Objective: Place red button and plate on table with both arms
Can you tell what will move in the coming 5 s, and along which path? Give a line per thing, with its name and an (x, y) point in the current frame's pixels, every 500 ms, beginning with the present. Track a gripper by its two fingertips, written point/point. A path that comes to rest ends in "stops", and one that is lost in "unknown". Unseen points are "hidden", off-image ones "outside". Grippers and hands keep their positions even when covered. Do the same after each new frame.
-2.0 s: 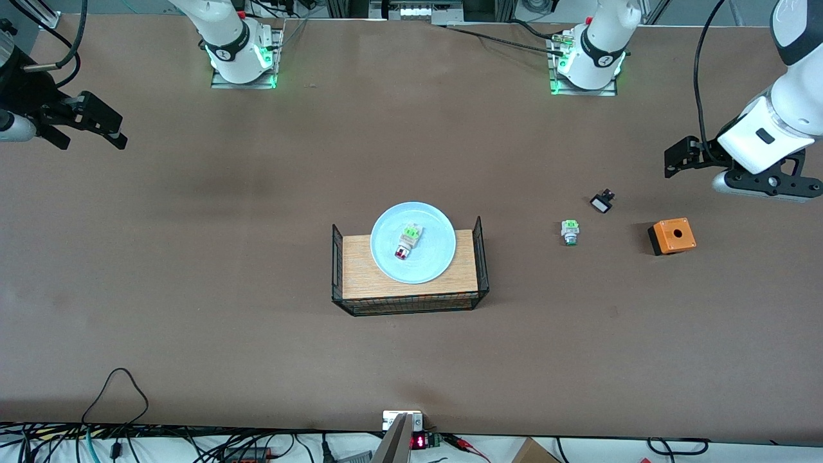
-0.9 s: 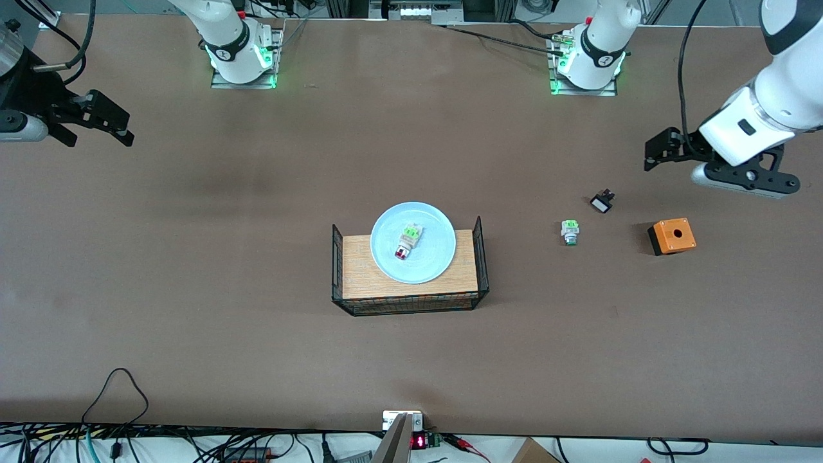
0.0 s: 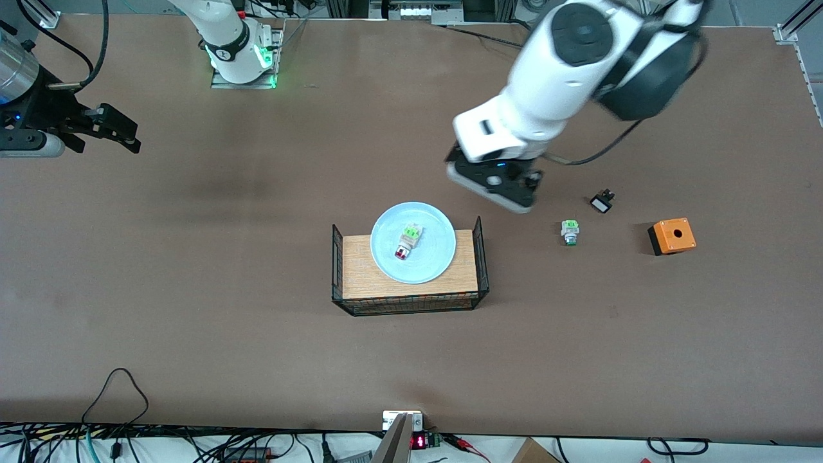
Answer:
red push button: (409, 240) (409, 240) (409, 240) (409, 240) (409, 240) (405, 241) (431, 226) (534, 238) hidden hidden (621, 279)
robot's left gripper: (455, 179)/(498, 201) (386, 216)/(423, 240) (372, 224)/(406, 247) (387, 228)/(421, 248) (385, 227)/(417, 245) (394, 237)/(409, 245) (420, 221)/(438, 228) (528, 231)/(549, 234) (596, 257)/(616, 258) (616, 282)/(632, 285) (612, 281)/(628, 284)
robot's right gripper: (84, 146)/(135, 147) (84, 146)/(135, 147) (82, 145)/(134, 146) (83, 145)/(135, 146) (83, 145)/(135, 147) (86, 147)/(138, 147) (129, 142)/(182, 135) (232, 134)/(280, 116) (329, 149)/(365, 123) (385, 183)/(407, 155) (408, 220)/(424, 191)

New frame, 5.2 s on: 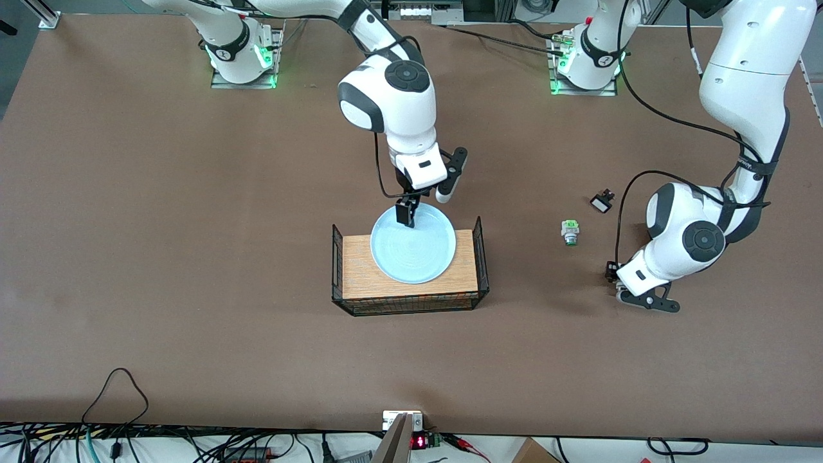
light blue plate: (413, 242) (413, 242) (412, 245) (410, 249) (409, 235) (366, 209) (281, 222) (199, 245) (211, 235) (223, 234) (225, 233)
robot's left gripper: (610, 280)/(629, 284) (609, 270)/(646, 279) (628, 255)/(671, 264) (652, 236)/(701, 246) (660, 210)/(711, 220) (676, 193)/(727, 202) (672, 183)/(723, 192) stops
robot's right gripper: (409, 225)/(423, 197) (413, 227)/(423, 208) (418, 224)/(424, 211) (423, 217)/(423, 216) (431, 203)/(431, 202) (391, 169)/(391, 168) (296, 199)/(297, 199) (238, 227)/(239, 227) (255, 227)/(255, 227) (255, 232)/(256, 232) (248, 232)/(262, 233)

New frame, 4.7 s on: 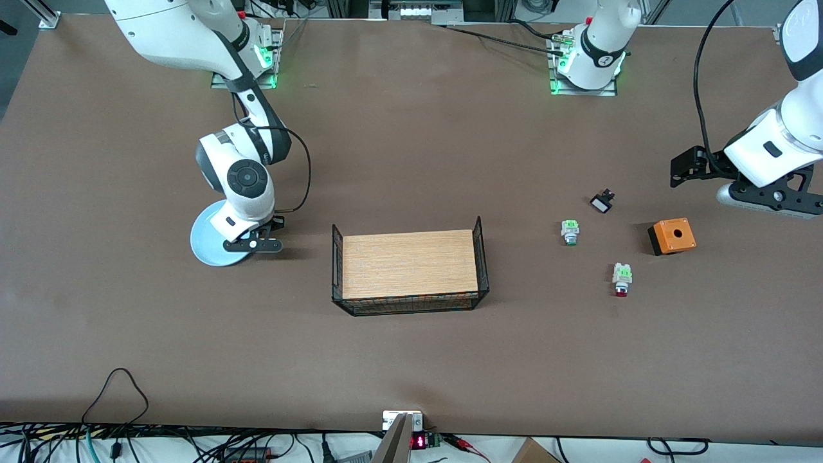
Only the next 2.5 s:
robot's right gripper: (254, 231)/(257, 231) (237, 233)/(262, 235) (195, 223)/(236, 225) (159, 208)/(203, 209) (136, 192)/(182, 193) (105, 171)/(152, 175)

